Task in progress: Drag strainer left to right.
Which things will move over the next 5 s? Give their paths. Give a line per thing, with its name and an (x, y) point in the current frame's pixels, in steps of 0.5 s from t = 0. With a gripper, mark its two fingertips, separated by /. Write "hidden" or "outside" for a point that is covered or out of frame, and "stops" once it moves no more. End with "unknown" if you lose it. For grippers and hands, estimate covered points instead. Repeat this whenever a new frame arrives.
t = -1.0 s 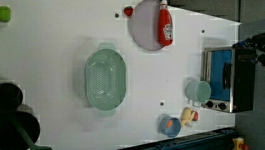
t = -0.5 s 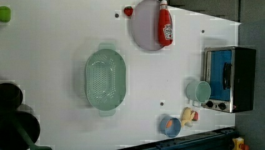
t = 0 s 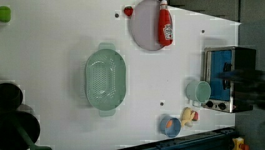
green oval strainer: (105, 80) (105, 80) (105, 80) (107, 80) (112, 80) (118, 80) (130, 80) (148, 76) (166, 75) (176, 76) (177, 77)
black robot gripper: (217, 76)/(234, 95) (130, 88)/(146, 107) (107, 81)/(116, 103) (107, 75)/(112, 96) (116, 72)/(119, 92) (123, 73)/(125, 92) (134, 74)/(136, 93) (149, 72)/(150, 90) (165, 71)/(166, 88) (175, 72)/(176, 88) (188, 72)/(191, 89)

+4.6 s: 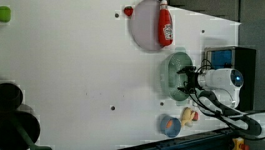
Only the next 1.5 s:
black robot gripper: (176, 73)/(177, 88) (190, 72)/(193, 89) (203, 72)/(208, 90) (216, 72)/(223, 92)

